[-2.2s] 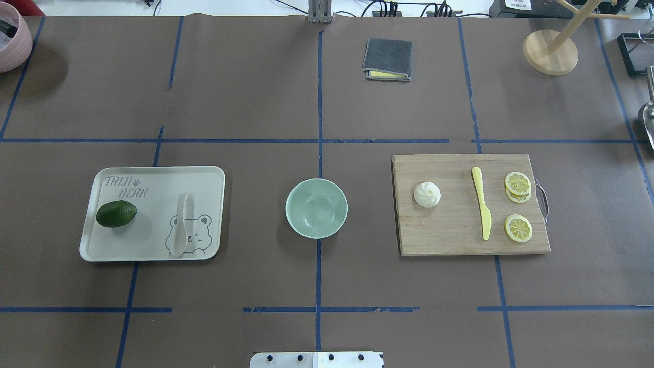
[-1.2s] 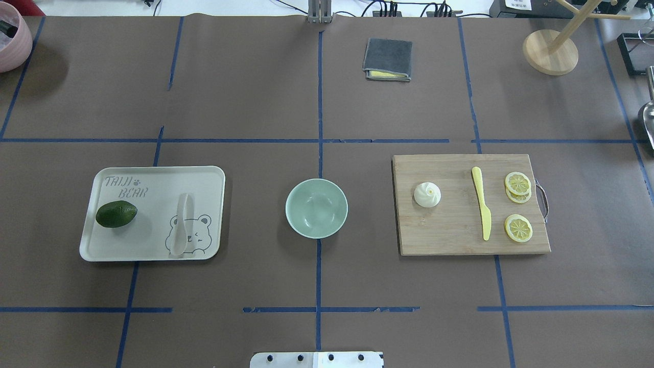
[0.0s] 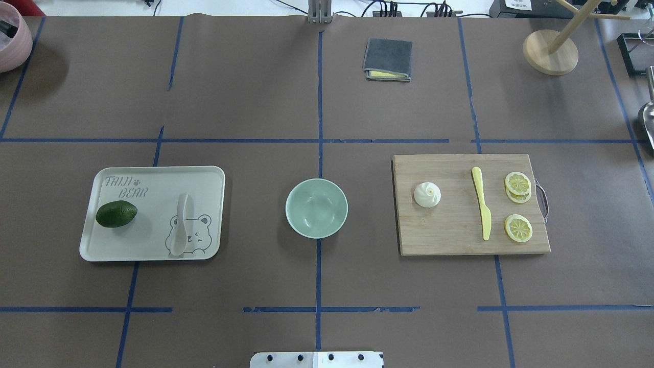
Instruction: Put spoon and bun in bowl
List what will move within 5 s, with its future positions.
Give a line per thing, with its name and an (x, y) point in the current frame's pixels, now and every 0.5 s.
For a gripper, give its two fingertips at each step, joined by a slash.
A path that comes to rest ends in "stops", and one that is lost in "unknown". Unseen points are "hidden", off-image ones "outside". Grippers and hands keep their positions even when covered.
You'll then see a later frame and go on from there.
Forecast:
white ceramic spoon: (180, 226) (180, 226) (180, 226) (180, 226) (180, 226) (180, 226) (180, 226) (179, 225) (190, 218) (244, 206) (293, 205)
robot's left gripper: outside/(14, 93) (93, 143)/(127, 154) (151, 197)/(187, 200) (170, 210)/(197, 210) (172, 211)/(196, 211) (173, 212)/(195, 211) (174, 213)/(191, 212) (179, 212)/(186, 212) (192, 206)/(199, 206) (243, 195)/(250, 192) (286, 201)/(293, 197)

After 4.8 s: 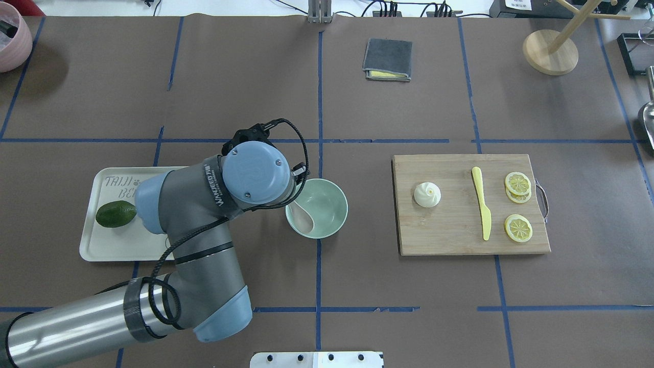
white ceramic spoon: (289, 202) (300, 209) (301, 208) stops
robot's left gripper: (276, 197)/(283, 193) (290, 204)/(296, 200) (287, 199)/(293, 195) (281, 198)/(296, 190) (246, 181)/(287, 176) (139, 106)/(181, 123) outside outside outside outside outside
robot's right gripper: outside outside outside outside outside outside outside (585, 125)/(625, 114) (493, 156)/(533, 149) (422, 174)/(458, 167) (412, 190)/(446, 183)

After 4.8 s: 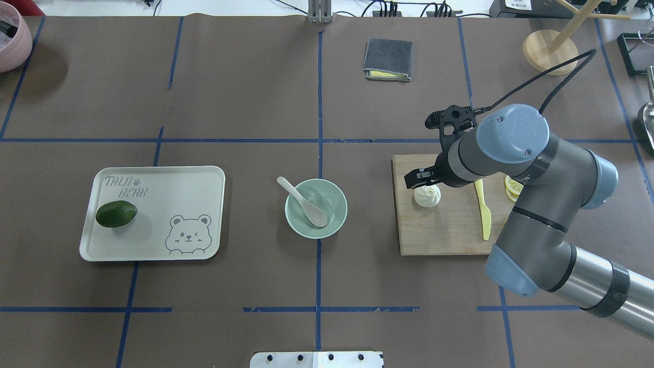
white steamed bun: (427, 194) (427, 194) (427, 194) (419, 193) (401, 189) hidden hidden hidden hidden (331, 212) (331, 212)
robot's right gripper: (413, 184)/(447, 178) (412, 198)/(445, 190) (415, 200)/(439, 194) (417, 196)/(424, 194) (362, 193)/(367, 192) (318, 204)/(323, 203) (308, 213)/(324, 212) (294, 213)/(334, 209) (313, 180)/(355, 176) (438, 114)/(478, 103) (610, 97)/(648, 81)

